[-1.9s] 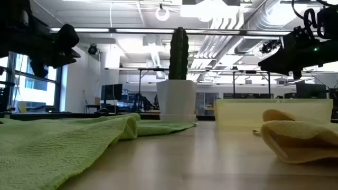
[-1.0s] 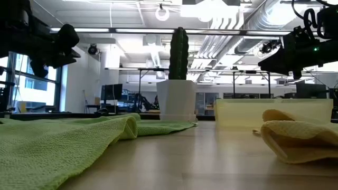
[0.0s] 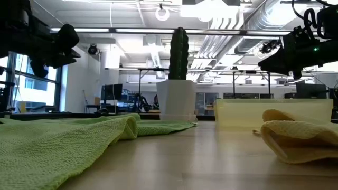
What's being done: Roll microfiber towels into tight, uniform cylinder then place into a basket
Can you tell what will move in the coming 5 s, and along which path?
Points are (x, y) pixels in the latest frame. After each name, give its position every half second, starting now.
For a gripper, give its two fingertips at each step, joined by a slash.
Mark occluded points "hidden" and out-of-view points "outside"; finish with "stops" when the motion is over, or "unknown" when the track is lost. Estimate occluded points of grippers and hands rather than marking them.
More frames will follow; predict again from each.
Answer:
robot's left gripper: (77, 56)/(81, 53) (77, 56)/(81, 53) (77, 56)/(81, 53) (77, 57)/(81, 53) (82, 48)/(84, 43) outside (113, 6)/(113, 2) (148, 35)/(149, 30) (162, 65)/(163, 61) (153, 92)/(155, 89) (146, 91)/(148, 88)
robot's right gripper: (258, 65)/(261, 69) (258, 65)/(261, 69) (258, 65)/(261, 69) (258, 65)/(261, 69) (258, 65)/(261, 69) (258, 53)/(260, 58) (260, 34)/(262, 39) (249, 34)/(250, 39) (229, 46)/(230, 50) (223, 45)/(222, 52) (240, 24)/(234, 40)

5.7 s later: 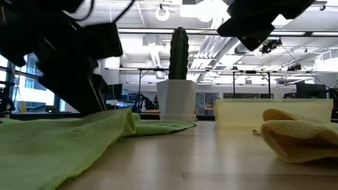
lime green microfiber towel: (49, 144) (29, 133) (4, 121) (8, 123) stops
yellow microfiber towel: (304, 138) (304, 138) (304, 138) (304, 138) (311, 137) (322, 135) (334, 133) stops
pale yellow plastic basket: (273, 114) (273, 114) (273, 114) (273, 114) (273, 114) (273, 114) (273, 114) (271, 114) (268, 114) (266, 114) (265, 113)
robot's left gripper: (106, 116)/(101, 113) (29, 146)/(10, 149) outside outside (46, 51)/(38, 49) (81, 21)/(74, 15) (81, 22)/(74, 16) (82, 21)/(75, 15) (83, 21)/(76, 16) (103, 17)/(99, 10) (151, 87)/(155, 87)
robot's right gripper: (228, 14)/(219, 31) (224, 33)/(217, 45) (229, 48)/(222, 57) (219, 23)/(213, 36) (293, 67)/(282, 82) outside outside (274, 105)/(275, 102) (258, 118)/(261, 114) (234, 103)/(237, 101) (239, 100)/(240, 98)

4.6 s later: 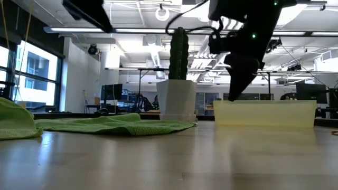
green microfiber towel with tag: (115, 126) (116, 126) (109, 134) (107, 143) (114, 147) (133, 146) (159, 142) (166, 141) (159, 143) (153, 144) (155, 143)
robot's left gripper: (115, 26)/(113, 21) (152, 102)/(157, 103) (149, 133)/(150, 134) (31, 148)/outside outside outside (48, 34)/(29, 20) (50, 100)/(32, 99) (88, 118)/(80, 123) outside (25, 100)/(1, 99)
robot's right gripper: (229, 100)/(231, 97) (239, 99)/(240, 97) (218, 90)/(220, 87) (178, 71)/(181, 71) (164, 114)/(167, 112) (189, 132)/(190, 128) (208, 107)/(210, 104) (182, 84)/(184, 86) (189, 122)/(192, 119) (192, 127)/(196, 124) (163, 106)/(168, 107)

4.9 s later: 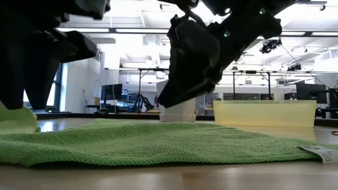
green microfiber towel with tag: (153, 144) (164, 138) (177, 134) (177, 134) (177, 134) (177, 134) (177, 129) (177, 121) (177, 112) (169, 106) (166, 104)
robot's left gripper: (30, 99)/(8, 98) (9, 99)/outside (12, 99)/outside (18, 98)/outside (19, 98)/outside (20, 97)/outside (17, 97)/outside (86, 47)/(71, 39) (151, 22)/(153, 17) (166, 46)/(171, 41) (160, 78)/(167, 76)
robot's right gripper: (159, 102)/(163, 104) (183, 132)/(188, 129) (191, 116)/(195, 114) (254, 79)/(246, 82) (320, 129)/(297, 123) (320, 149)/(296, 139) (313, 149)/(312, 148) (259, 95)/(259, 95) (218, 49)/(218, 49) (213, 54)/(213, 54) (214, 56)/(214, 56)

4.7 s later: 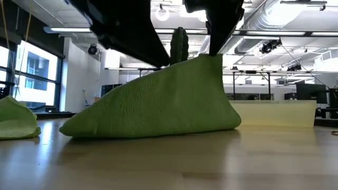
green microfiber towel with tag: (165, 104) (166, 105) (167, 106) (174, 108) (178, 109) (178, 109) (178, 109) (175, 108) (159, 101) (140, 100) (145, 98)
robot's left gripper: (164, 59)/(170, 57) (140, 95)/(144, 94) (91, 103)/(92, 107) (133, 56)/(137, 57) (127, 79)/(127, 82) (123, 102)/(114, 111) (139, 111)/(132, 123) (133, 114)/(133, 115) (113, 35)/(113, 35) (85, 43)/(85, 43) (72, 52)/(72, 52)
robot's right gripper: (212, 55)/(212, 55) (216, 57)/(216, 57) (216, 58)/(216, 58) (208, 63)/(208, 63) (206, 66)/(206, 66) (206, 66)/(206, 66) (204, 65)/(204, 65) (204, 65)/(204, 65) (210, 60)/(210, 60) (223, 66)/(223, 66) (236, 64)/(236, 64)

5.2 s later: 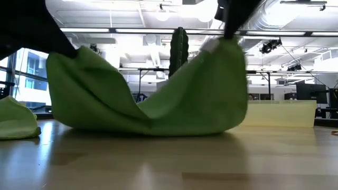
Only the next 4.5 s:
green microfiber towel with tag: (153, 97) (142, 107) (132, 117) (129, 119) (129, 119) (130, 119) (130, 119) (133, 119) stops
robot's left gripper: (77, 47)/(77, 47) (85, 81)/(85, 81) (93, 90)/(93, 90) (94, 91)/(94, 91) stops
robot's right gripper: (221, 39)/(221, 39) (199, 85)/(199, 85) (194, 91)/(194, 90) (194, 105)/(192, 103) (193, 120)/(191, 117) (191, 120)/(189, 119) (194, 126)/(193, 125) (197, 124)/(197, 124) (200, 125)/(198, 125) (201, 122)/(200, 122)

